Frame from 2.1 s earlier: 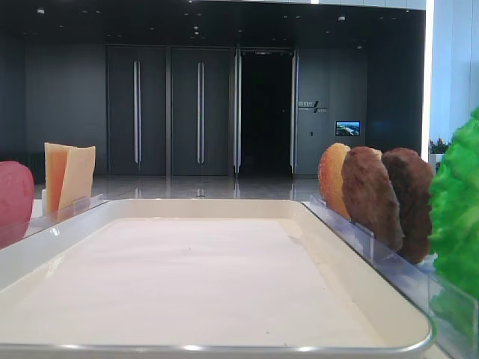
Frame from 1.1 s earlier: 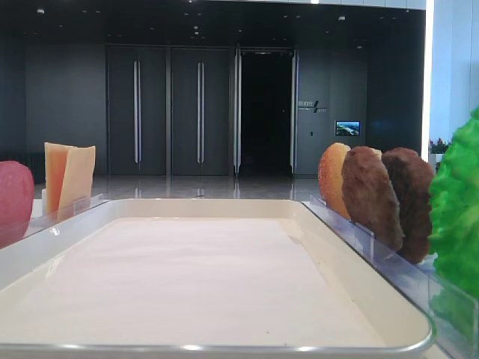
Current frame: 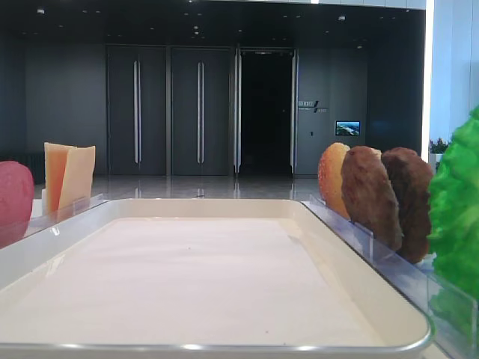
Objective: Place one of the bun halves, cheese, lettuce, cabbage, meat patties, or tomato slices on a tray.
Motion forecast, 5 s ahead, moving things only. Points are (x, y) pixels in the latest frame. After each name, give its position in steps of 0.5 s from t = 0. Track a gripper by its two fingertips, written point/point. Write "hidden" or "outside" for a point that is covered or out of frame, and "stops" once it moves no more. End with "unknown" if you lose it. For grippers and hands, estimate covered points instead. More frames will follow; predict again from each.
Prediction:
red tomato slice: (10, 204) (10, 204) (10, 204) (10, 204) (10, 204) (10, 204) (10, 204) (8, 205) (3, 206) stops
robot's left gripper: outside outside outside outside outside outside outside outside outside outside (54, 98)/(71, 77)

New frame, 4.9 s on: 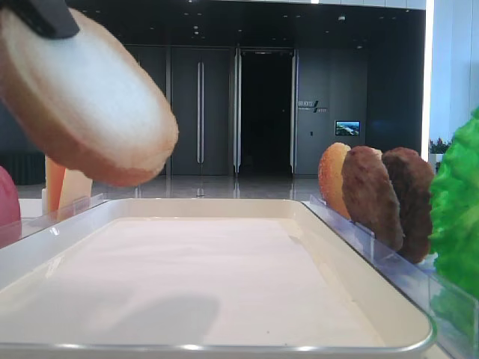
toasted bun half: (85, 96) (141, 164) (177, 241) (179, 246) (180, 251) (171, 277) (169, 282) stops
robot's left gripper: (45, 86)/(64, 64) (122, 156)/(137, 138) (161, 231)/(175, 216) (167, 236)/(181, 222) (132, 256)/(180, 218) (99, 228)/(170, 175) (12, 139)/(82, 93) outside stops

